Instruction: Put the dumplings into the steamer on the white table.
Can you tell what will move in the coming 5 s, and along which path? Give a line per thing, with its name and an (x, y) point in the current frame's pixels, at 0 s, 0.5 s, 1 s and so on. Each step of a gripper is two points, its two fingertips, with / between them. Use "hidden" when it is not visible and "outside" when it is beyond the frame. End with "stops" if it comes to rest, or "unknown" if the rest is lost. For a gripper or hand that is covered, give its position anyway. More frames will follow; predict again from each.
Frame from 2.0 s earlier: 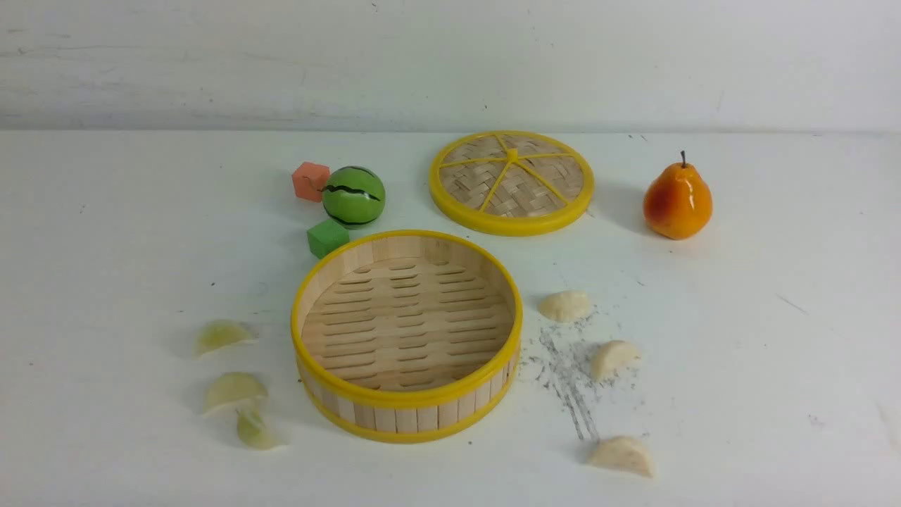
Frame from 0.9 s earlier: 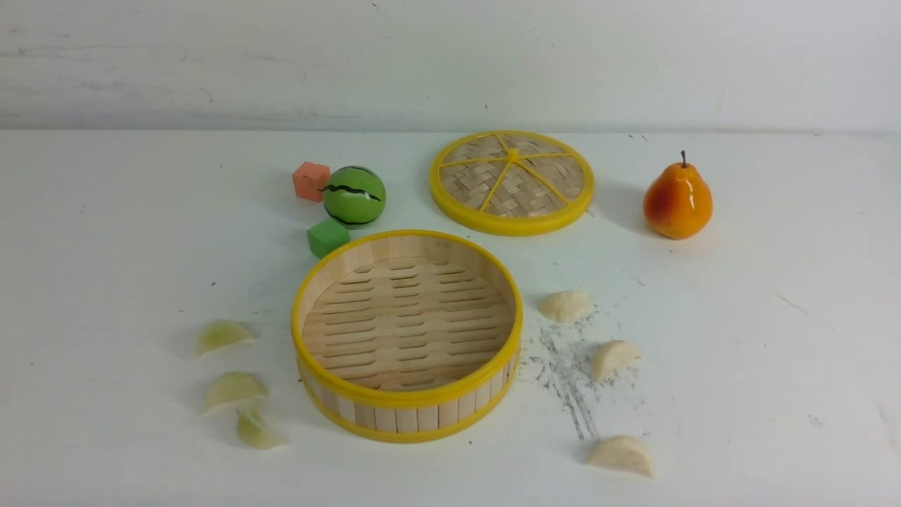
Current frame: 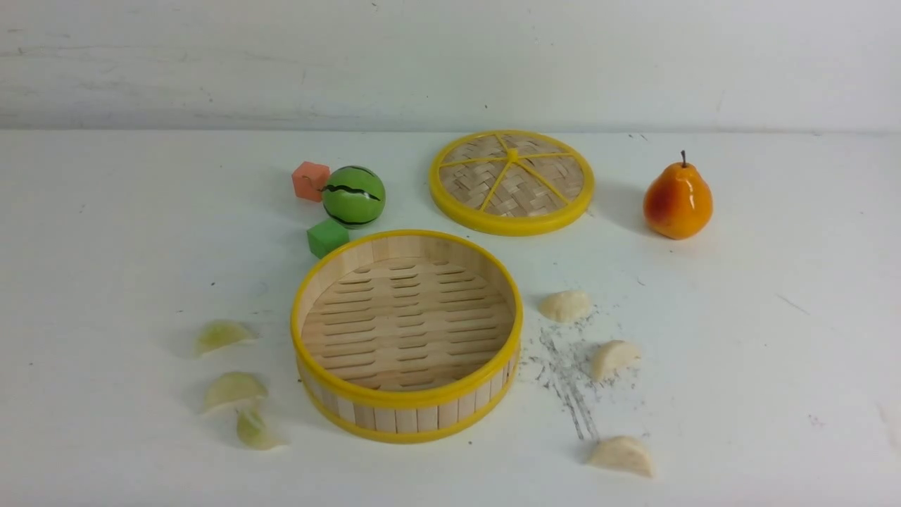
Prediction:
green dumpling: (224, 337) (224, 337) (224, 337) (224, 337) (224, 337) (224, 337) (222, 334) (227, 341) (232, 339) (245, 333) (318, 309)
robot's left gripper: outside outside outside outside (169, 457)/(169, 457) (174, 295)/(174, 295) (191, 303)/(228, 318) (217, 330)/(238, 338) (222, 335)/(244, 339) (222, 309)/(242, 310) (366, 259)/(386, 257)
robot's right gripper: outside outside outside outside (875, 487)/(878, 486) outside outside outside outside stops

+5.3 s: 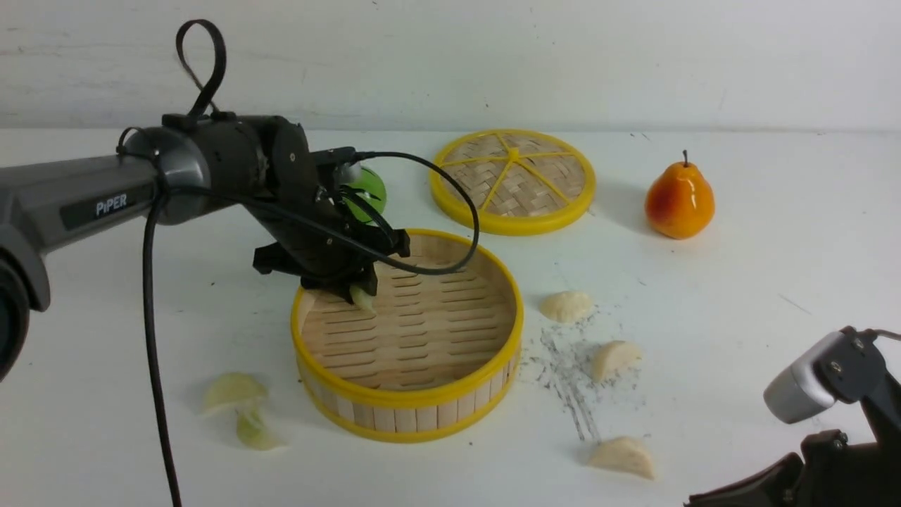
green dumpling: (234, 392) (234, 392) (233, 393) (232, 395) (221, 396) (313, 318) (402, 255) (396, 290) stops
robot's left gripper: (360, 290)/(379, 287) (326, 259)/(373, 257) (189, 348)/(225, 357) (231, 381)/(256, 396) (217, 386)/(239, 390) (225, 319)/(248, 317) (395, 250)/(416, 245) (394, 282)/(415, 275) (376, 243)/(409, 235) (245, 377)/(284, 367) (242, 424)/(288, 410)

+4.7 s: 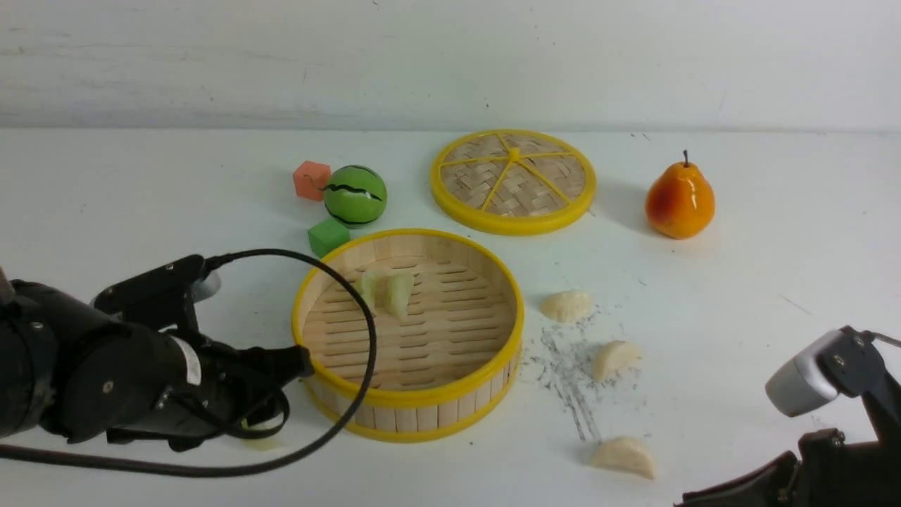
green dumpling: (258, 428) (258, 428) (253, 435) (268, 286) (345, 294) (422, 301) (438, 303) stops
white dumpling: (622, 455) (622, 455) (622, 455) (622, 455) (622, 455) (622, 455) (622, 455) (622, 455) (623, 457) (623, 465) (617, 480)
robot's left gripper: (245, 416)/(284, 400) (234, 405)/(281, 391) (236, 433)/(269, 423) (257, 283)/(280, 280) (420, 255)/(440, 254) (433, 294)/(464, 293) (402, 204)/(428, 205) (228, 209)/(237, 211) (17, 461)/(27, 467) (2, 505)/outside (1, 504)/outside
robot's right gripper: outside outside outside outside outside outside/(693, 506) outside outside/(746, 499) (618, 449)/(640, 412) (594, 463)/(605, 450) (590, 473)/(601, 463)

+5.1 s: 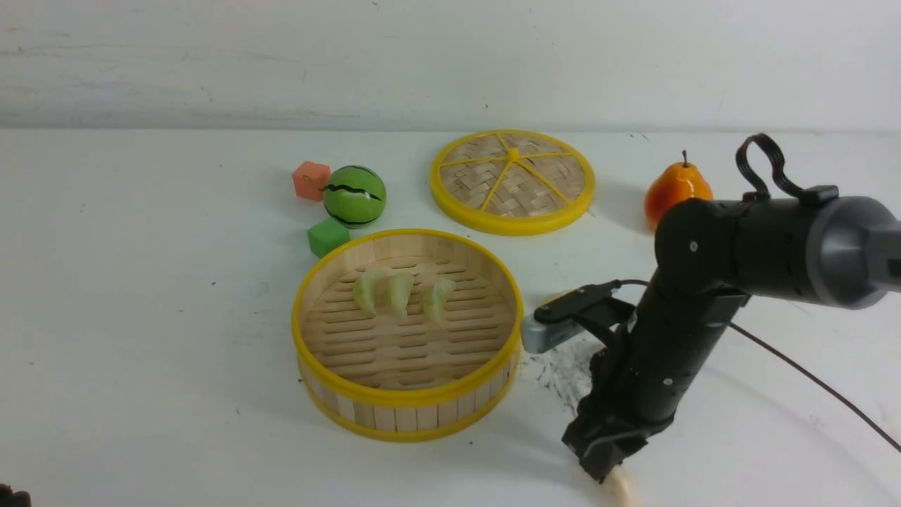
white dumpling: (617, 482) (564, 424) (512, 367) (382, 362) (366, 367) stops
white dumpling: hidden hidden (614, 359) (614, 359) (614, 359) (614, 359) (611, 360) (608, 358) (550, 343) (422, 333) (407, 356)
robot's left gripper: (1, 504)/outside outside/(10, 506) outside/(8, 502) outside/(8, 500) outside/(9, 501) outside outside/(14, 500) outside/(12, 489) stops
robot's right gripper: (588, 471)/(601, 461) (582, 471)/(605, 458) (547, 384)/(562, 378) (344, 336)/(359, 330) (335, 348)/(373, 334) (569, 241)/(614, 235) (595, 355)/(640, 362) (590, 353)/(613, 356) (583, 325)/(604, 323) (396, 344)/(415, 339) (408, 320)/(451, 309)

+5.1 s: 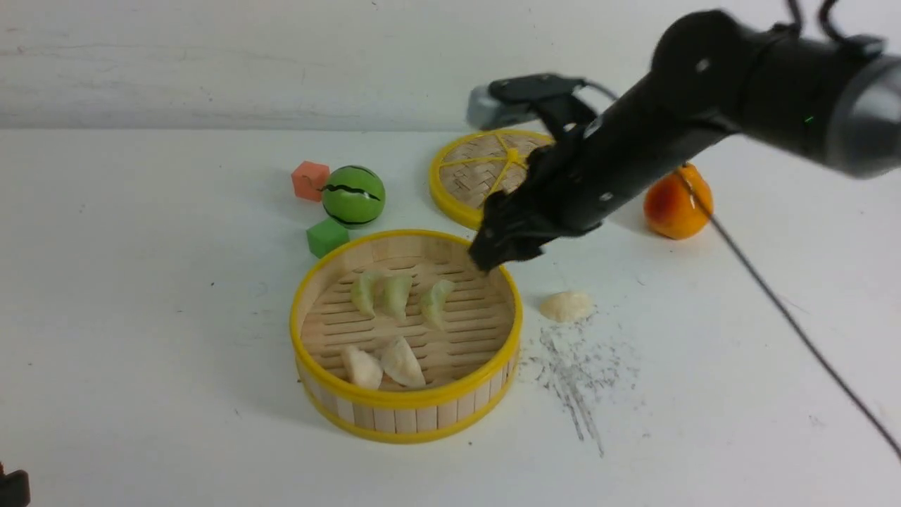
white dumpling: (566, 306) (566, 306) (584, 315) (601, 325) (472, 321) (452, 345) stops
robot's right gripper: (469, 265)/(511, 248) (550, 330)/(556, 293) (556, 321)/(568, 299) (572, 329)/(586, 317) (437, 272)/(455, 265) (428, 336)/(452, 327) (461, 246)/(498, 226) (740, 214)/(742, 212) (829, 417)/(829, 417) outside outside

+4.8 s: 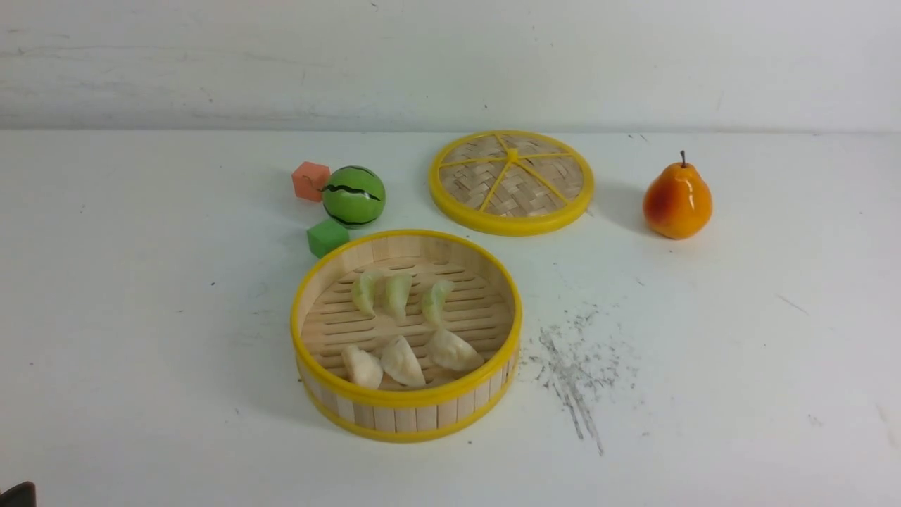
robot's left gripper: outside/(19, 499) outside/(19, 500) outside/(20, 501) outside outside outside outside stops

